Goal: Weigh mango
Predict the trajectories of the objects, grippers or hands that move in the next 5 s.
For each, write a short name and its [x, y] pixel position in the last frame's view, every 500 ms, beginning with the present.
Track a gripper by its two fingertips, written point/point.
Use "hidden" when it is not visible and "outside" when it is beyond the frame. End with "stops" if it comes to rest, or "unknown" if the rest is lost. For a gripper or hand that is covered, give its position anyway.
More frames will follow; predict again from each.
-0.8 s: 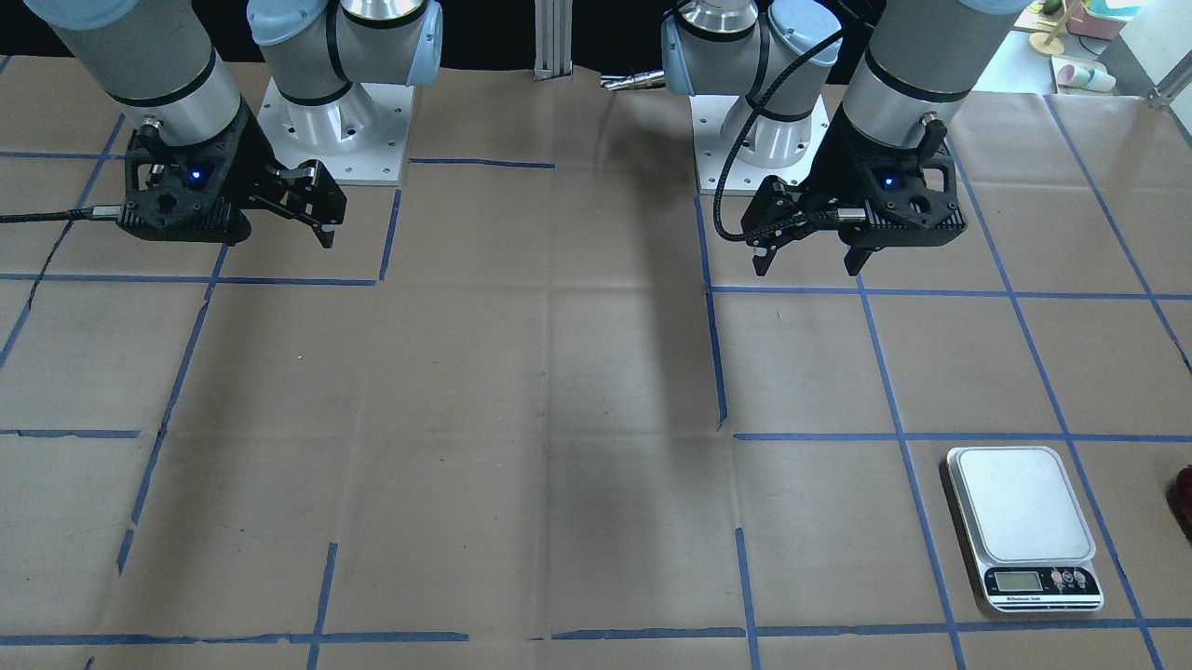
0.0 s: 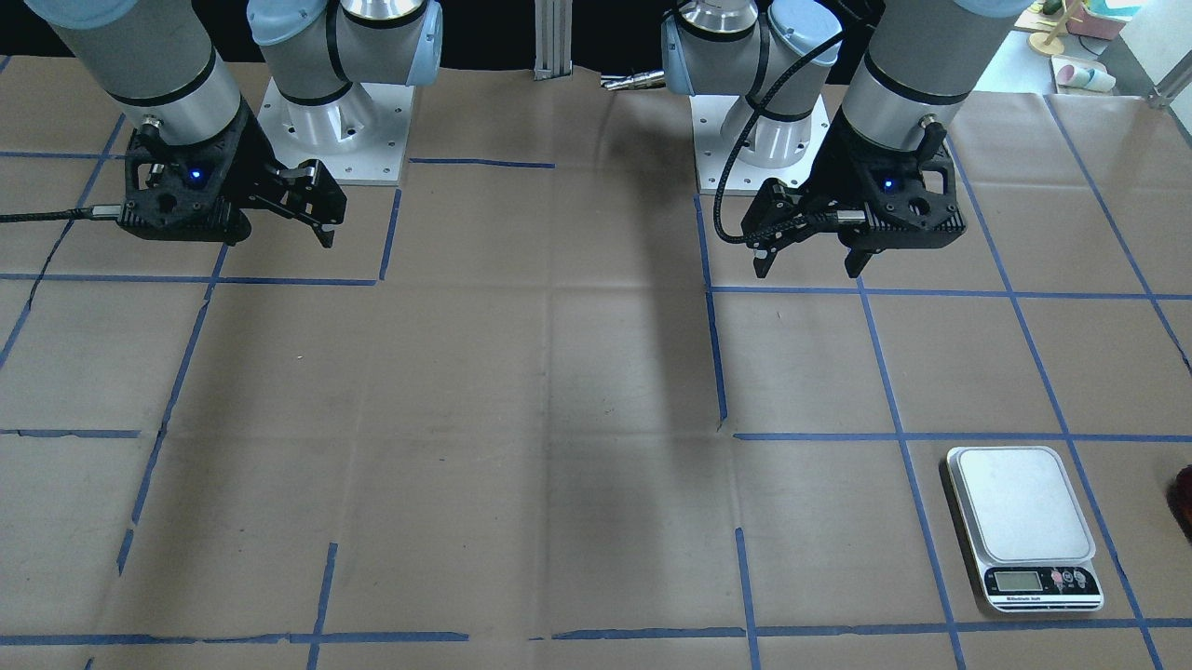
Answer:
red and yellow mango: [1190, 512] [1190, 512] [1190, 512] [1190, 512] [1190, 512] [1190, 512] [1190, 512] [1190, 512] [1190, 512] [1178, 510] [1155, 508]
robot's left gripper: [843, 273]/[760, 272] [843, 275]/[760, 274] [845, 276]/[763, 276] [864, 279]/[784, 282] [960, 304]/[884, 308] [1063, 356]/[991, 357] outside/[1123, 420] outside outside outside/[1181, 517] outside/[1162, 504]

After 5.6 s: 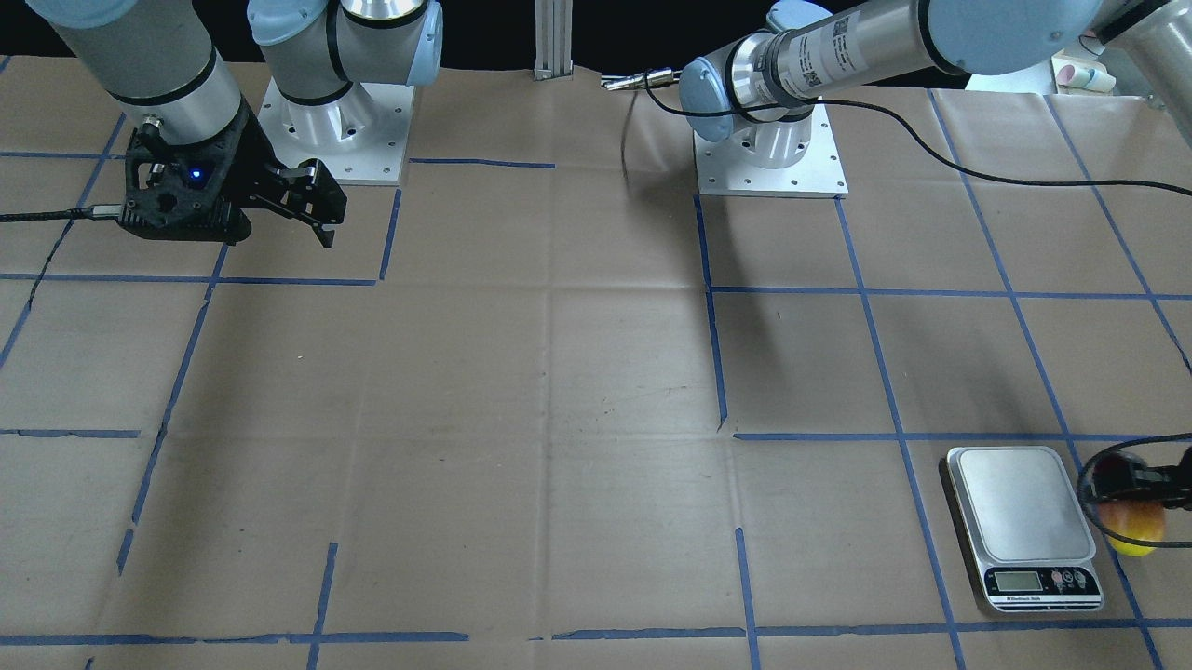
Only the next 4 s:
red and yellow mango: [1127, 504] [1078, 502] [1045, 501] stops
robot's left gripper: [1127, 504]/[1086, 498] [1057, 503]/[1016, 497] [1044, 502]/[1004, 496] [1064, 497]/[1002, 488] [1095, 422]/[1027, 420] [990, 304]/[909, 312] [903, 241]/[820, 248] [885, 245]/[803, 251] [859, 237]/[774, 238]

